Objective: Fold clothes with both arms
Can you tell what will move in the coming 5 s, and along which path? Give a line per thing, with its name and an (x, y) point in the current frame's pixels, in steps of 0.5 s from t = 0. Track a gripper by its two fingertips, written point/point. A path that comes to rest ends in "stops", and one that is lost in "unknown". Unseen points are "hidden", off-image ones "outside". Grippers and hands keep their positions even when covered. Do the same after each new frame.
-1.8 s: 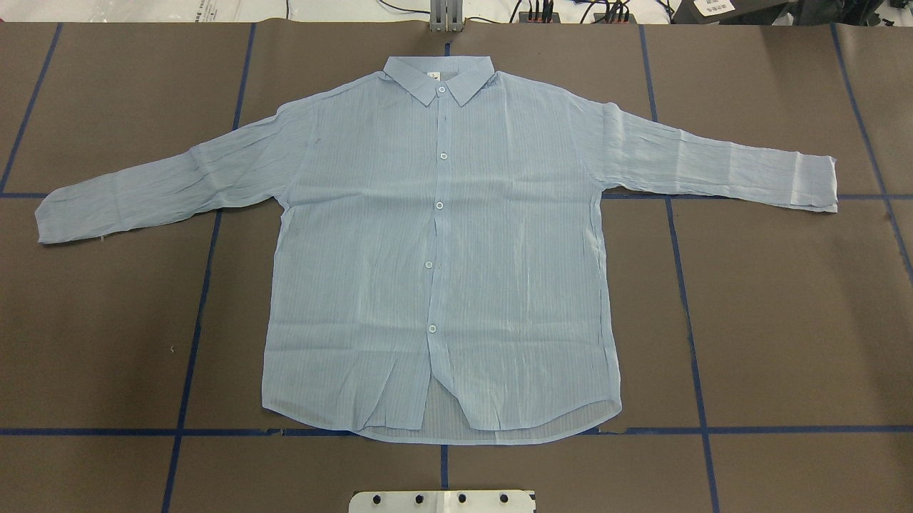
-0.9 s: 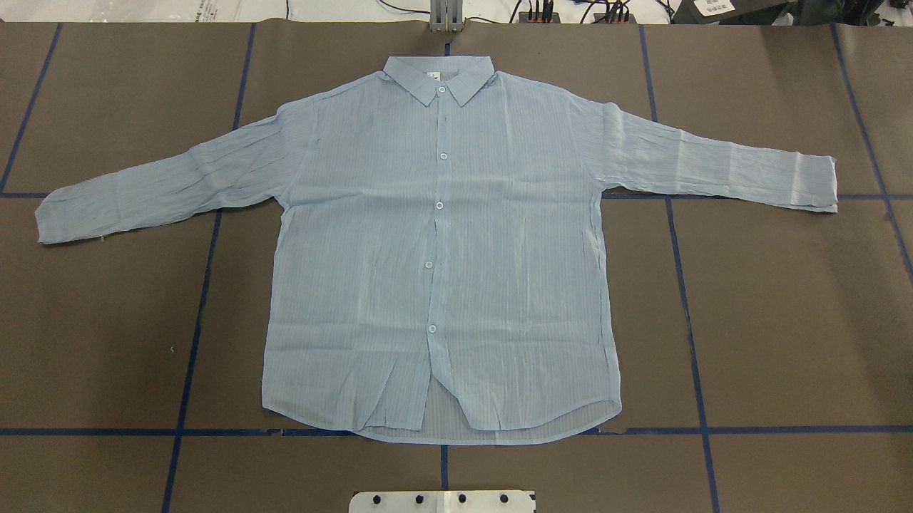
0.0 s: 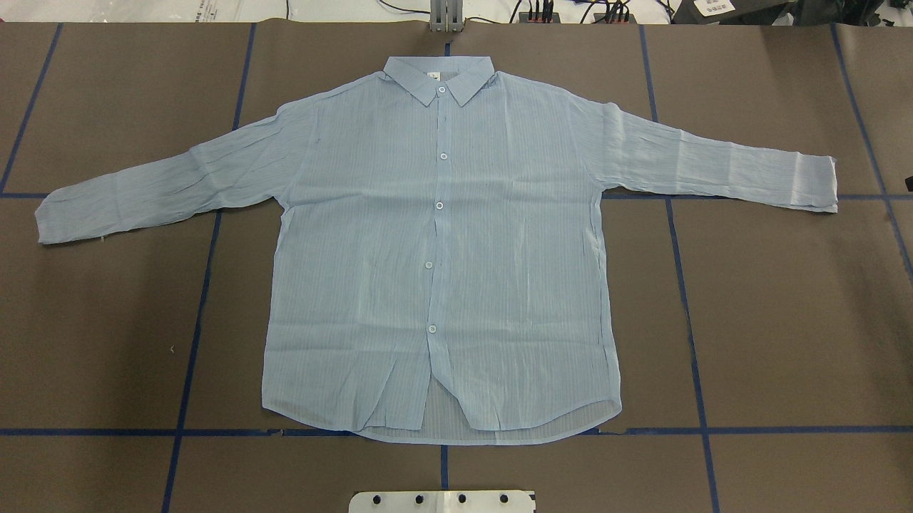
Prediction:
light blue shirt: (438, 247) (438, 247) (438, 247) (438, 247) (438, 247) (438, 247) (438, 247) (434, 247) (428, 248) (420, 249) (415, 251)
robot's right gripper: (911, 185)/outside (846, 190)/(889, 181) (818, 198)/(860, 189) (819, 203)/(856, 194) (821, 203)/(849, 197) (819, 204)/(845, 198) (825, 195)/(827, 194) (806, 162)/(807, 161) (699, 96)/(700, 96) (545, 56)/(546, 56) (458, 88)/(459, 88)

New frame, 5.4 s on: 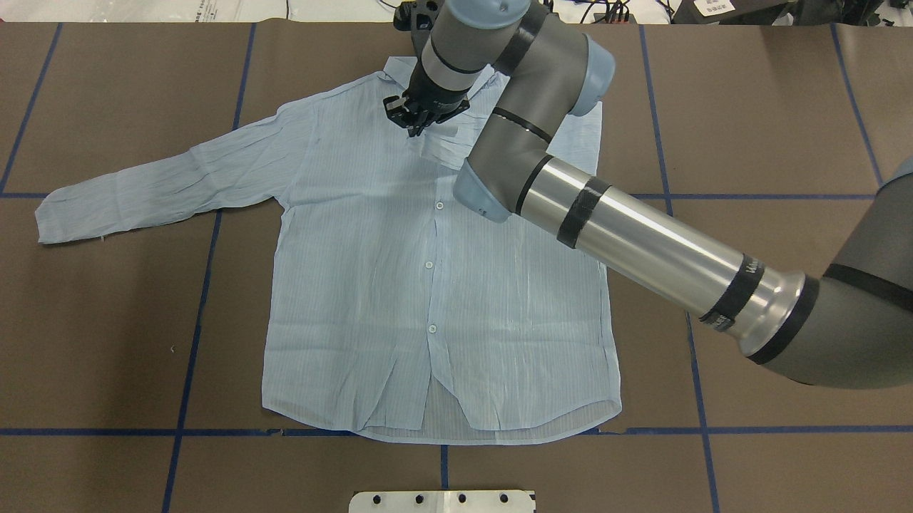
robot's left gripper: outside outside outside outside outside/(42, 198) (8, 202)/(52, 202) (27, 209)/(60, 209) (36, 210)/(62, 211) stops
robot's right gripper: (410, 133)/(412, 133) (353, 176)/(373, 170) (337, 181)/(385, 168) (397, 156)/(450, 145) (508, 129)/(560, 118) (598, 120)/(650, 107) (613, 120)/(665, 108) stops

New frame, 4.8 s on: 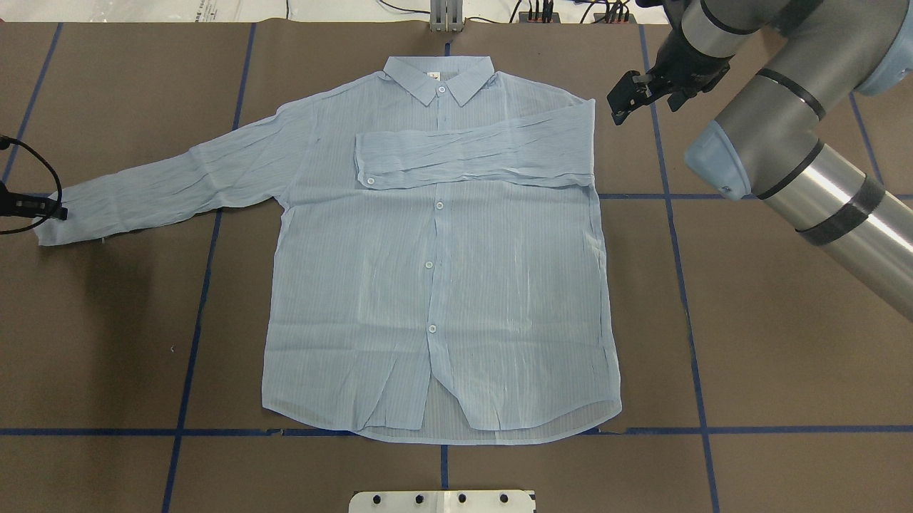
light blue shirt: (415, 252) (415, 252) (415, 252) (415, 252) (415, 252) (416, 252) (420, 252) (429, 253) (441, 257) stops
robot's left gripper: (39, 211)/(63, 213) (37, 211)/(61, 213) (37, 210)/(59, 212) (39, 209)/(55, 210) (45, 207)/(52, 208) (66, 187)/(66, 187) (121, 117)/(121, 117) (217, 54)/(217, 54) (315, 34)/(315, 34) (390, 60)/(391, 60) (481, 111)/(481, 111)
robot's right gripper: (617, 121)/(668, 108) (615, 122)/(667, 109) (615, 122)/(666, 109) (612, 126)/(663, 113) (609, 130)/(660, 116) (626, 135)/(677, 122) (678, 148)/(729, 134) (757, 178)/(808, 162) (789, 184)/(841, 169) (794, 186)/(846, 171) (800, 191)/(852, 177)

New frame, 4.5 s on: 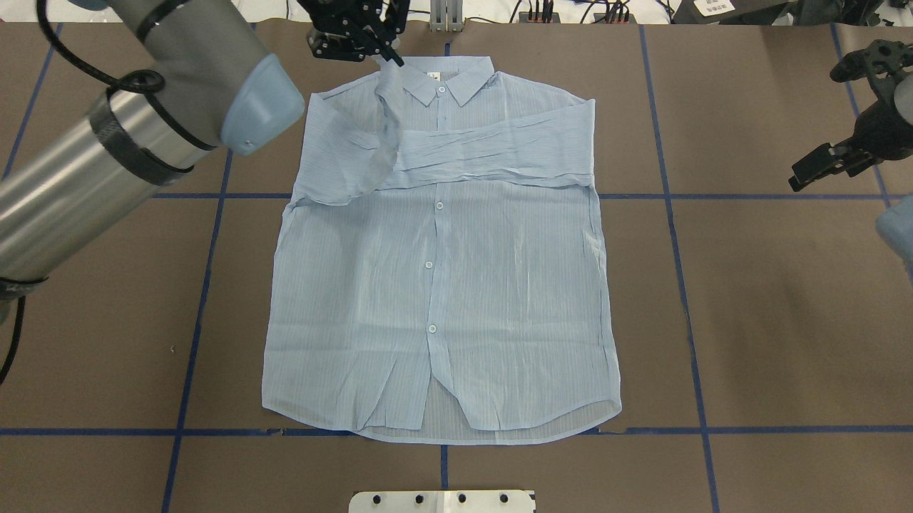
robot's left gripper: (399, 64)/(400, 64) (488, 116)/(488, 116) (530, 169)/(530, 169) (547, 201)/(575, 186) (497, 204)/(545, 178) (379, 229)/(432, 214) (308, 236)/(368, 224) (301, 234)/(362, 221) stops
robot's right gripper: (794, 186)/(846, 172) (800, 191)/(852, 178) (801, 193)/(853, 180) (795, 194)/(846, 182) (767, 196)/(818, 186) (663, 255)/(718, 251) (616, 359)/(671, 355) (608, 416)/(662, 409) (597, 422)/(647, 416) (590, 408)/(633, 404) (587, 398)/(627, 394)

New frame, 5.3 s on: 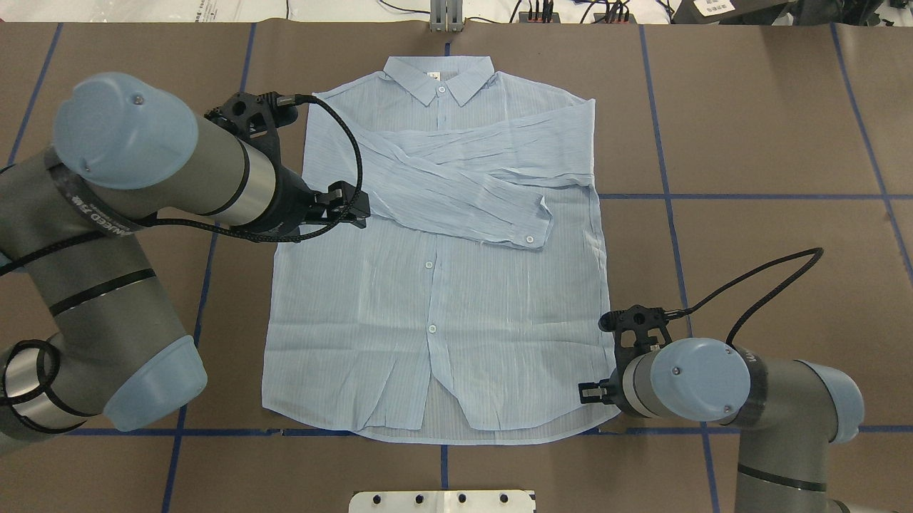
robot's left gripper: (301, 233)/(361, 221) (303, 234)/(359, 222) (300, 234)/(354, 223) (271, 272)/(324, 261) (233, 347)/(282, 336) (232, 374)/(277, 365) (262, 390)/(303, 383) (259, 394)/(299, 388) (258, 395)/(294, 389) (263, 395)/(289, 391) (275, 396)/(276, 396)
robot's right gripper: (591, 394)/(629, 390) (602, 389)/(620, 388) (609, 386)/(609, 386) (605, 378)/(605, 378) (604, 371)/(604, 371) (603, 369)/(603, 369) (605, 365)/(605, 365) stops

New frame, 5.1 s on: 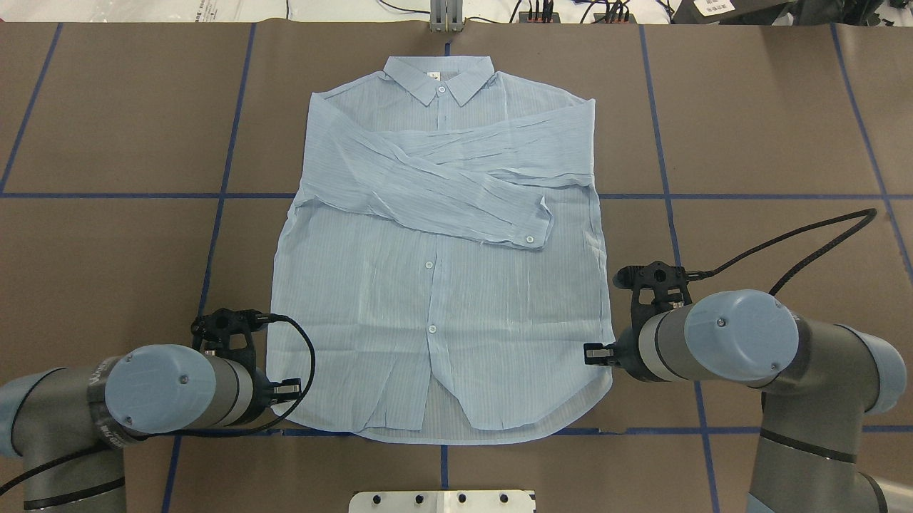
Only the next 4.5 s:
light blue shirt: (442, 259) (442, 252) (444, 238) (444, 227) (444, 215) (444, 197) (446, 180) (447, 168) (447, 162) (445, 160)
robot's left gripper: (275, 394)/(276, 394) (271, 367)/(272, 367) (265, 336)/(266, 336) (267, 318)/(268, 317) (264, 309)/(265, 309) (268, 278)/(269, 278) (271, 200)/(272, 199) (292, 130)/(293, 129) (297, 111)/(298, 111) (293, 113)/(294, 112)
robot's right gripper: (606, 358)/(606, 358) (611, 336)/(611, 336) (619, 312)/(619, 312) (630, 293)/(630, 293) (643, 275)/(643, 275) (633, 238)/(633, 238) (621, 186)/(621, 186) (620, 126)/(620, 126) (602, 101)/(602, 101) (589, 91)/(589, 91)

